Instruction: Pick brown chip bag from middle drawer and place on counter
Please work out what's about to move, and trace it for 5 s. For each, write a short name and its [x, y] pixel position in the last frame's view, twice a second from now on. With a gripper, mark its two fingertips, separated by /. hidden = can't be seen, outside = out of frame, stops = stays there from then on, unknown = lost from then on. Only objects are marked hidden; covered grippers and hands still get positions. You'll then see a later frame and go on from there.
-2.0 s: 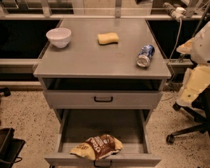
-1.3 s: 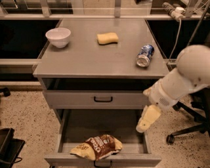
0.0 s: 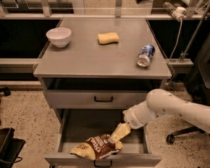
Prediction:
brown chip bag: [97, 147] [98, 148] [98, 148] [98, 148] [97, 148] [97, 148] [97, 147] [96, 146] [94, 145] [92, 144] [91, 142]
robot gripper with yellow fingers: [111, 141]/[123, 112] [104, 140]/[114, 115] [100, 143]/[112, 119] [99, 148]/[112, 123] [98, 153]/[113, 128] [98, 157]/[114, 132] [97, 159]/[112, 134] [92, 160]/[108, 134] [88, 161]/[103, 134] [84, 160]/[100, 134] [84, 158]/[98, 132]

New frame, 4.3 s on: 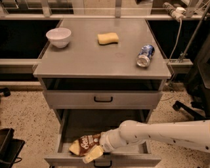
brown chip bag: [93, 144] [92, 142] [91, 140] [90, 139] [91, 139] [92, 139] [92, 139] [93, 138] [99, 140] [106, 141] [110, 138]
robot gripper with yellow fingers: [85, 161]/[100, 134] [84, 159]/[98, 133] [83, 156]/[96, 131] [82, 152]/[94, 130] [83, 146]/[91, 130] [84, 143]/[90, 132] [87, 140]/[90, 134] [88, 139]/[91, 133] [95, 140]/[98, 134] [102, 140]/[106, 133] [105, 137]/[109, 130]

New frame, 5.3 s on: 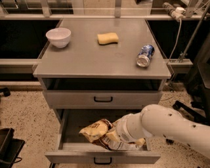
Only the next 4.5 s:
brown chip bag: [112, 136] [117, 123] [129, 94] [132, 87] [133, 85] [129, 64] [121, 48] [112, 39] [110, 38] [108, 36]
blue soda can: [145, 56] [145, 56] [145, 56] [145, 56] [145, 56] hidden hidden [147, 48] stops
robot gripper with yellow fingers: [107, 135]/[111, 128] [112, 122]/[116, 114] [123, 93]/[127, 81] [123, 86]/[128, 74] [123, 83]/[128, 71] [121, 62]/[125, 51] [114, 46]/[117, 36] [107, 37]/[110, 27] [106, 35]/[108, 26] [104, 33]/[107, 25]

